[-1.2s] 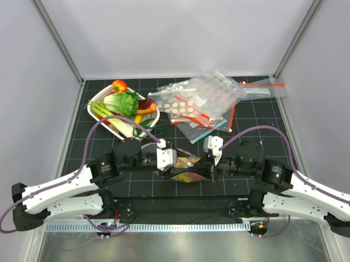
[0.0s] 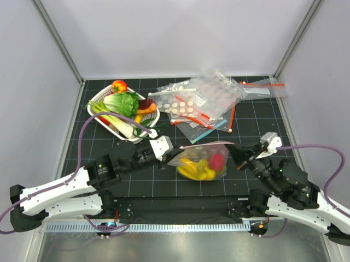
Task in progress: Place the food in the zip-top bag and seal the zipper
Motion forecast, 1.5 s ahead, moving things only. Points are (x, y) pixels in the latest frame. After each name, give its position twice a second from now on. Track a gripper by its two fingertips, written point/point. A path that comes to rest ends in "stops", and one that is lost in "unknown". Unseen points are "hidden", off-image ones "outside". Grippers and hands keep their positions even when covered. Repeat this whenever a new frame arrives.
clear zip-top bag with fruit: (201, 161) (213, 158) (208, 151) (209, 152)
robot's left gripper: (183, 147)/(184, 148) (182, 143)/(182, 144) (158, 125)/(174, 135) (119, 124)/(141, 121)
robot's right gripper: (226, 142)/(226, 142) (248, 137)/(248, 137) (234, 131)/(255, 132) (246, 125)/(266, 135)

